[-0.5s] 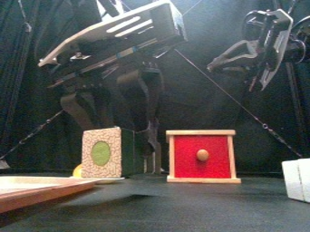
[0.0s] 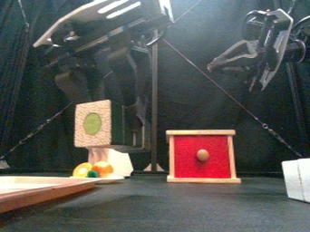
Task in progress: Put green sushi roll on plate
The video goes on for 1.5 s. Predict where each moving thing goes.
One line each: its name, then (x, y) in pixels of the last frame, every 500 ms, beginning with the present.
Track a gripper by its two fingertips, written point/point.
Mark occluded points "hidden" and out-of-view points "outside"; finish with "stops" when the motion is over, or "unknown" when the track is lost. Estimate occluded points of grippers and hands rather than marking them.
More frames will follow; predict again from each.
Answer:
green sushi roll: (113, 126) (44, 138) (45, 155) (42, 172)
left gripper: (139, 129)/(101, 126) (67, 145)/(29, 140) (72, 160)/(33, 156) (77, 167)/(27, 165)

